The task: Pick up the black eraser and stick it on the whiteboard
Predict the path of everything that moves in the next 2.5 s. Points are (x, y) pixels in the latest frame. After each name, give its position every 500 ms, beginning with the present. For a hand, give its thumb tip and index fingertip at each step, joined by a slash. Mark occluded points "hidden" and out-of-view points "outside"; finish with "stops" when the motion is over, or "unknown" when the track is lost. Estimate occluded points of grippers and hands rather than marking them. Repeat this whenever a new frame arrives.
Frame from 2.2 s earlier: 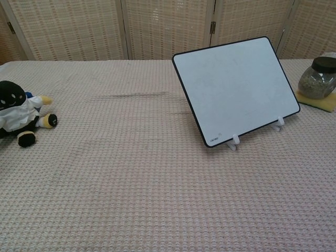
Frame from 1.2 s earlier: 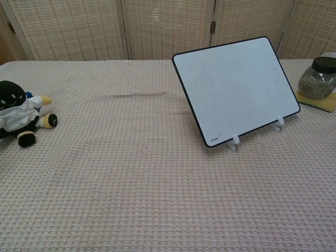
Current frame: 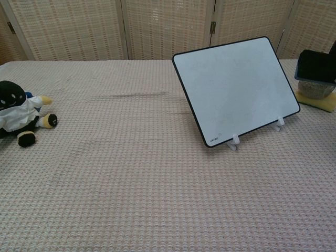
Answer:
black and blue eraser: (326, 69) (270, 77) (255, 83) (249, 82) stops
five-fingered robot hand: (335, 81)/(329, 58) (275, 87)/(269, 67) (260, 92)/(255, 74) (263, 89)/(253, 44) (274, 87)/(264, 34) outside

